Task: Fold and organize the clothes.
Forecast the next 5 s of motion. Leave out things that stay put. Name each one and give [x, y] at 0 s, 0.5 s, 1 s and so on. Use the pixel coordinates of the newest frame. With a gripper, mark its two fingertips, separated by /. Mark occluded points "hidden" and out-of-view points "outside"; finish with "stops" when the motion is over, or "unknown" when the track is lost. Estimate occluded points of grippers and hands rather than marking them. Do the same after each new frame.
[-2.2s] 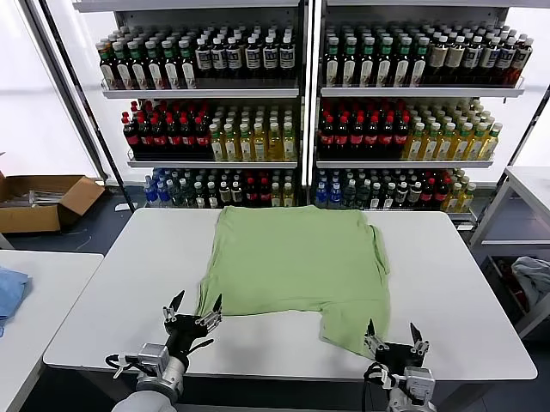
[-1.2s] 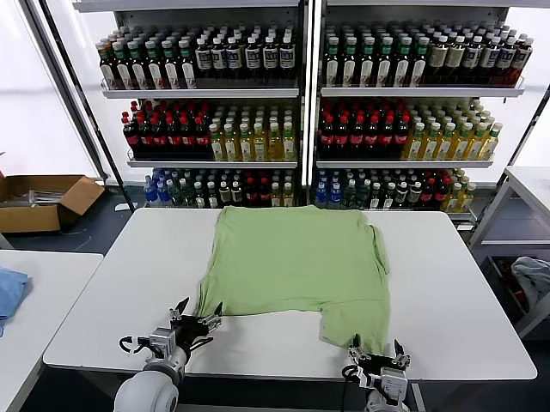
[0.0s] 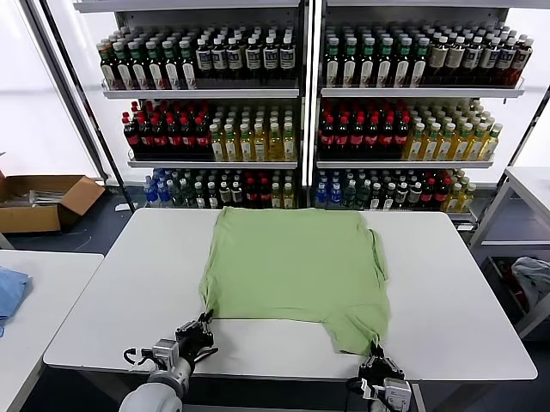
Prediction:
light green shirt: [297, 271] [297, 263] [297, 251] [296, 245] [296, 244] [296, 244] [296, 244] [296, 244] [296, 244] [296, 244] [299, 247]
robot's left gripper: [210, 312]/[212, 312] [209, 291]/[211, 292] [213, 262]/[214, 262] [224, 246]/[225, 246] [227, 241]/[228, 241] [212, 237]/[228, 237] [204, 244]/[233, 243] [202, 250]/[231, 250] [204, 257]/[233, 258] [205, 261]/[231, 263] [214, 266]/[224, 267]
robot's right gripper: [377, 335]/[374, 334] [383, 291]/[380, 290] [379, 246]/[377, 246] [370, 232]/[368, 232] [365, 230]/[363, 230] [371, 226]/[352, 223] [378, 228]/[349, 220] [401, 247]/[369, 242] [403, 262]/[371, 257] [388, 273]/[370, 271] [383, 280]/[380, 280]

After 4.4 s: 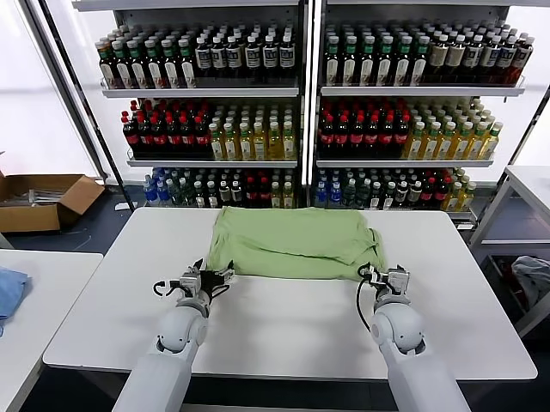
light green shirt: [296, 244] [299, 246] [302, 249] [304, 271] [305, 295] [305, 305] stops
robot's left gripper: [204, 260]/[232, 261] [213, 266]/[226, 267] [215, 268]/[217, 268] [212, 284]/[213, 284] [202, 324]/[204, 325] [203, 340]/[205, 341] [194, 322]/[217, 325] [188, 301]/[227, 305] [196, 268]/[230, 274] [202, 241]/[232, 247] [200, 242]/[228, 246]
robot's right gripper: [390, 271]/[369, 268] [383, 279]/[379, 278] [385, 286]/[382, 285] [392, 308]/[388, 307] [404, 329]/[401, 329] [409, 340]/[401, 339] [434, 331]/[401, 327] [448, 297]/[404, 291] [416, 235]/[380, 237] [404, 196]/[373, 200] [390, 201]/[361, 203]

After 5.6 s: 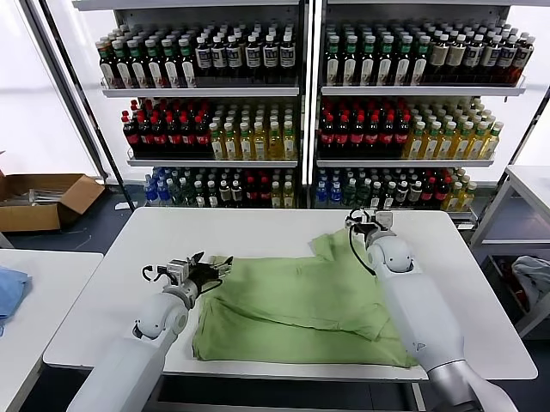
light green shirt: [306, 308] [306, 308] [306, 308] [305, 308] [303, 308] [303, 306] [302, 308] [302, 317] [301, 323] [301, 327] [302, 330]
robot's left gripper: [205, 254]/[232, 258] [205, 257]/[232, 261] [205, 262]/[231, 266] [217, 266]/[227, 268] [221, 261]/[223, 262] [223, 253]/[225, 253] [219, 256]/[221, 256] [220, 274]/[222, 274] [216, 297]/[218, 297] [212, 291]/[224, 293] [195, 297]/[226, 301]
robot's right gripper: [374, 221]/[347, 221] [364, 231]/[338, 231] [360, 237]/[337, 237] [353, 242]/[346, 242] [352, 237]/[350, 237] [358, 227]/[356, 226] [371, 236]/[369, 236] [388, 276]/[385, 275] [384, 302]/[382, 301] [394, 314]/[380, 312] [409, 305]/[374, 301]

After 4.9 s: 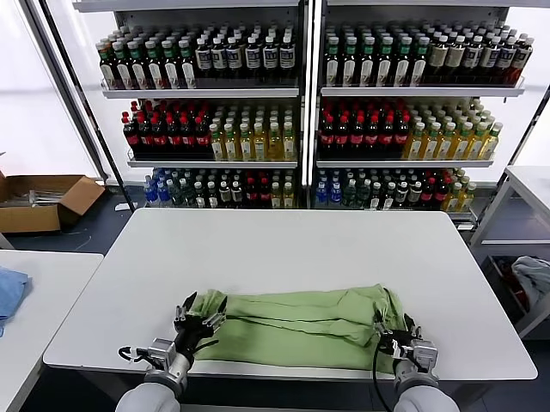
light green shirt: [302, 330] [302, 330] [302, 330] [255, 322] [178, 308] [150, 305] [163, 307] [176, 309] stops
robot's left gripper: [198, 294]/[226, 298] [189, 303]/[222, 304] [197, 313]/[214, 313] [193, 307]/[195, 307] [104, 274]/[106, 274] [77, 250]/[80, 250] [165, 269]/[167, 269] [211, 284]/[213, 284] [228, 296]/[246, 299] [213, 261]/[245, 261] [151, 262]/[183, 259]
robot's right gripper: [406, 310]/[376, 306] [416, 287]/[379, 282] [416, 278]/[378, 274] [423, 270]/[384, 266] [420, 263]/[381, 259] [427, 269]/[388, 263] [438, 283]/[398, 276] [438, 293]/[398, 285] [433, 295]/[394, 287] [422, 291]/[384, 285] [416, 287]/[378, 282]

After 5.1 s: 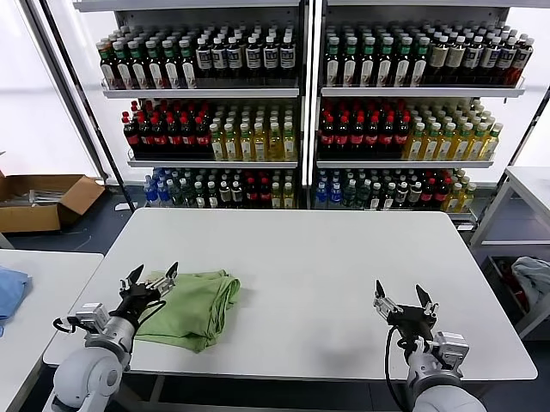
light green shirt: [178, 310] [178, 310] [178, 310] [178, 310] [177, 309] [150, 300] [124, 287] [187, 286] [261, 292] [291, 290] [298, 293]
robot's left gripper: [145, 266]/[177, 263] [131, 283]/[162, 281] [129, 291]/[159, 288] [137, 297]/[158, 296] [148, 298]/[151, 298] [111, 280]/[113, 280] [84, 260]/[87, 260] [216, 271]/[218, 271] [301, 276]/[303, 276] [330, 273]/[341, 274] [294, 262]/[323, 265]
robot's right gripper: [416, 287]/[377, 282] [410, 287]/[372, 283] [408, 288]/[370, 284] [407, 287]/[369, 283] [409, 285]/[370, 281] [404, 281]/[366, 278] [405, 284]/[368, 280] [424, 299]/[385, 292] [424, 310]/[385, 302] [418, 308]/[379, 301] [393, 301]/[358, 293]

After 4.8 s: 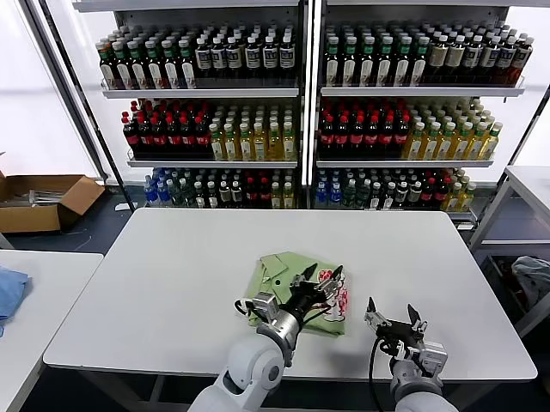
light green shirt: [298, 293] [298, 292] [297, 292] [297, 292] [300, 292] [319, 292] [339, 291] stops
robot's left gripper: [320, 267]/[343, 269] [261, 259]/[293, 262] [227, 250]/[259, 251] [200, 259]/[234, 258] [191, 267]/[225, 265] [192, 268]/[226, 265] [196, 272]/[231, 269] [190, 278]/[224, 275] [194, 286]/[228, 283] [196, 286]/[231, 283] [203, 289]/[237, 286]
robot's right gripper: [405, 305]/[369, 298] [381, 292]/[347, 284] [376, 289]/[343, 282] [363, 294]/[334, 288] [343, 294]/[332, 292] [362, 284]/[360, 284] [382, 272]/[366, 274] [359, 269]/[328, 272] [353, 285]/[322, 285] [361, 269]/[329, 268] [377, 298]/[343, 294]

